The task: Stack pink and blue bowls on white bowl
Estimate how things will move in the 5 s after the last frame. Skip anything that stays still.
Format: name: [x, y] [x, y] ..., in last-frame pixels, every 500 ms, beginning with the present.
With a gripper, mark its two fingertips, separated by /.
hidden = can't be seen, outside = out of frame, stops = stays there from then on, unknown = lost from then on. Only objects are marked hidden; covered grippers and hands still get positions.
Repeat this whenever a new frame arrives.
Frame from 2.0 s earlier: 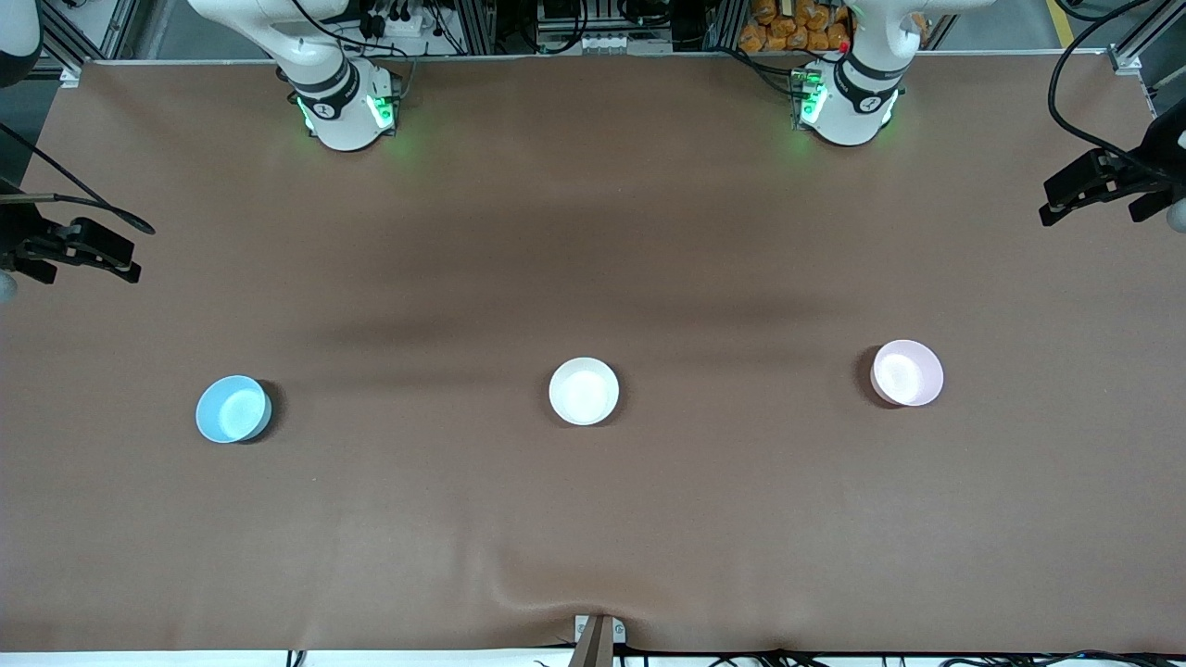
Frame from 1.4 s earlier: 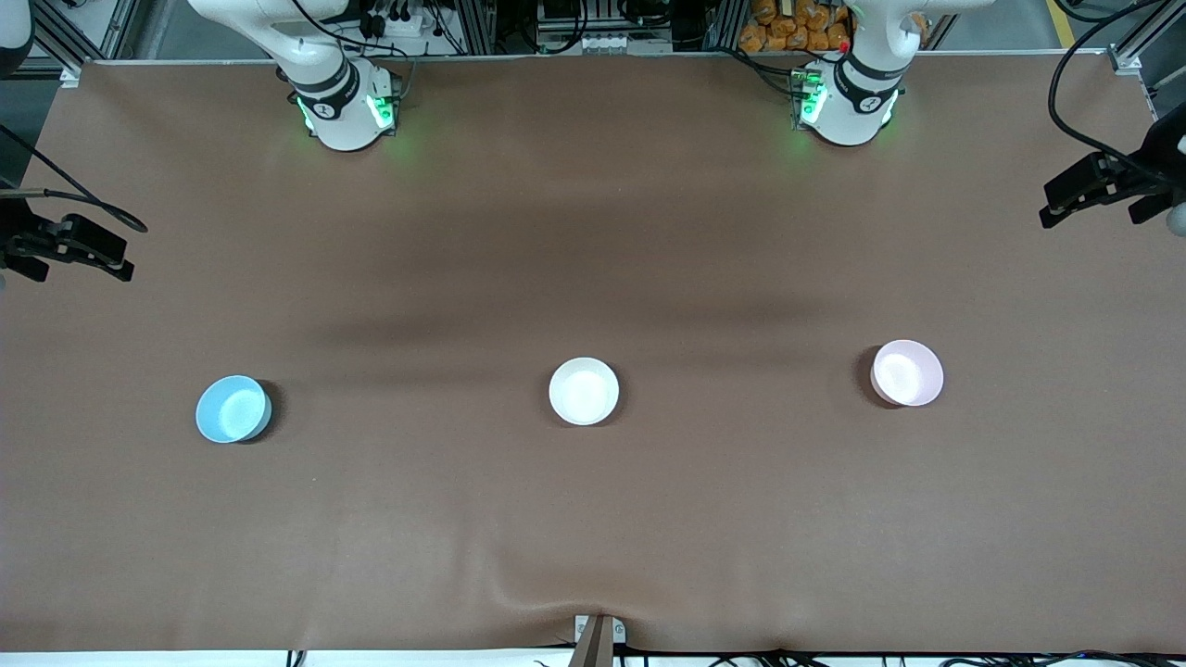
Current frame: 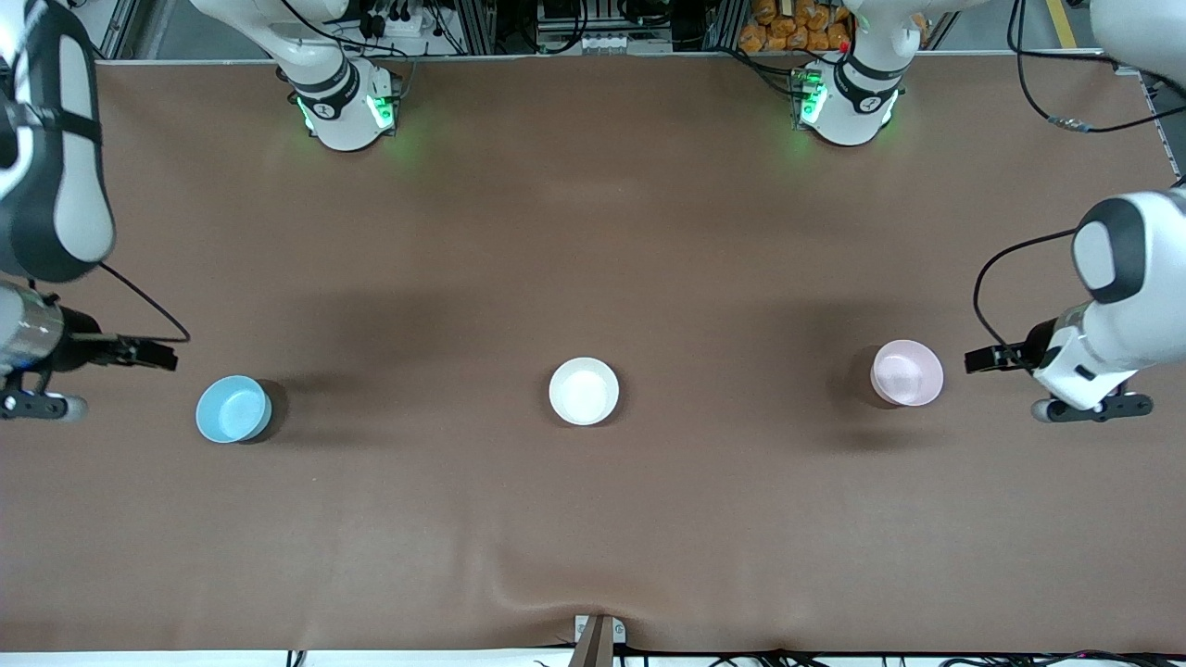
pink bowl: [906, 372] [906, 372] [906, 372] [904, 375] [890, 390] [826, 405] [726, 392] [626, 380] [586, 389] stops
blue bowl: [234, 409] [234, 409] [234, 409] [234, 409] [234, 409] [233, 410] [231, 416] [228, 421] [215, 417] [205, 404] [217, 385]
robot's left gripper: [969, 368]/[1027, 362] [937, 381]/[982, 376] [925, 377]/[959, 373] [933, 378]/[938, 378] [923, 391]/[925, 391] [861, 403]/[862, 403] [741, 388]/[742, 388] [653, 373]/[654, 373] [621, 384]/[622, 384] stops
robot's right gripper: [111, 360]/[172, 365] [153, 381]/[208, 387] [168, 392]/[218, 399] [170, 391]/[217, 400] [178, 395]/[224, 405] [184, 408]/[222, 416] [206, 413]/[209, 413] [201, 417]/[202, 417] [185, 411]/[187, 411] [176, 397]/[177, 397] [189, 380]/[190, 380]

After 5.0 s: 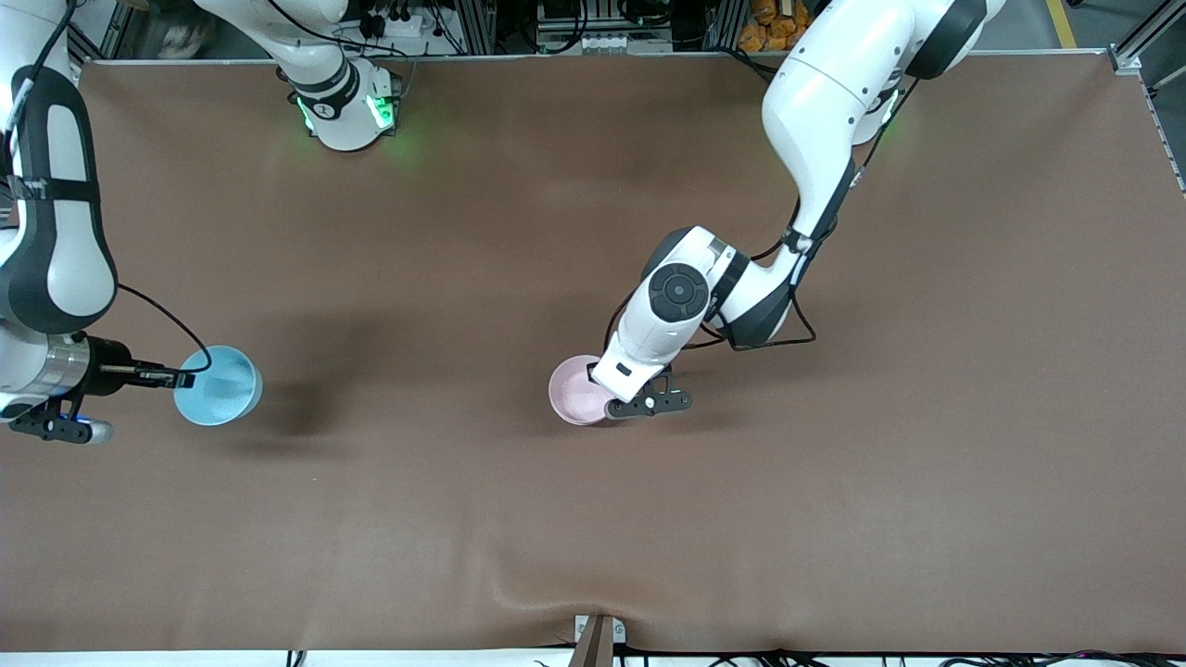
blue bowl: [217, 385] [253, 372] [338, 361] [417, 361] [487, 372] [539, 372] [561, 368] [570, 370] [573, 376] stops
robot's left gripper: [615, 386]/[616, 385] [610, 384]/[617, 383] [593, 396]/[637, 390] [666, 412]/[721, 401] [766, 422]/[827, 412] [907, 409]/[975, 404] [997, 331]/[1075, 328] [1053, 220]/[1141, 216] [1066, 197]/[1153, 193] [1053, 216]/[1137, 213] [1050, 219]/[1133, 215]
robot's right gripper: [189, 380]/[190, 380] [225, 367]/[226, 368] [308, 356]/[310, 356] [392, 357]/[394, 357] [462, 368]/[463, 368] [515, 366]/[517, 366] [536, 358]/[538, 358] [545, 360]/[546, 361] [551, 367]/[552, 367] [534, 373]/[551, 379] [424, 399]/[467, 413]

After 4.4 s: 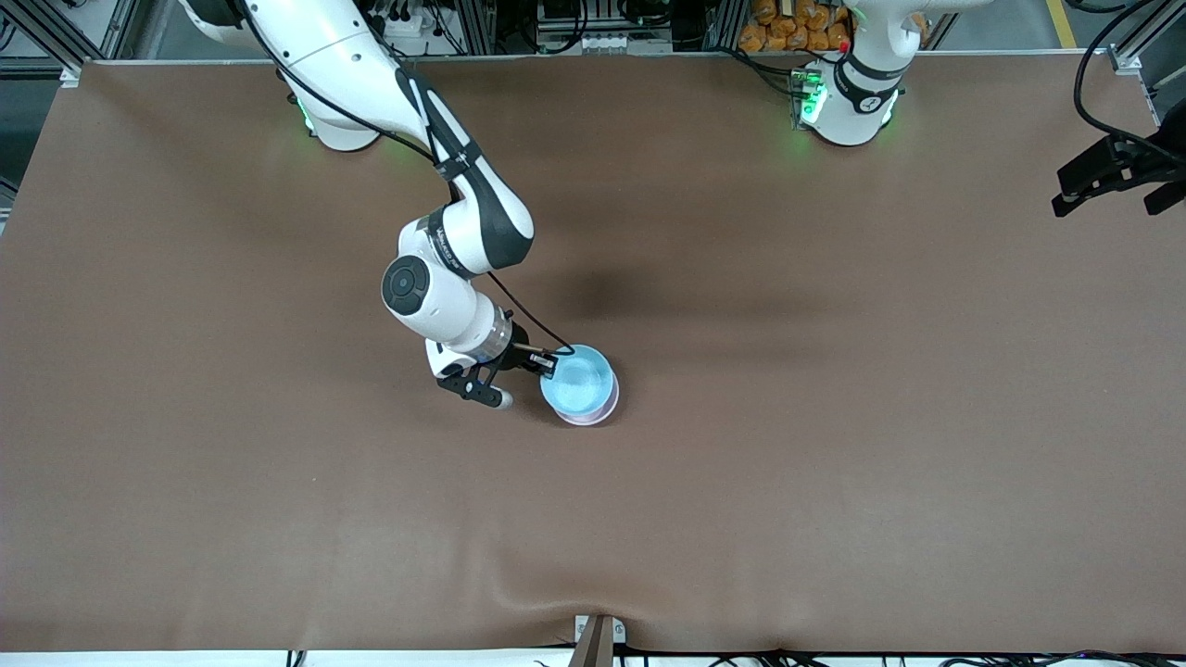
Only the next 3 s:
robot's right gripper: [542, 371]/[550, 373] [462, 397]/[500, 411] [325, 396]/[369, 405] [219, 370]/[269, 374] [156, 344]/[215, 347] [90, 299]/[156, 299] [82, 237]/[150, 242]

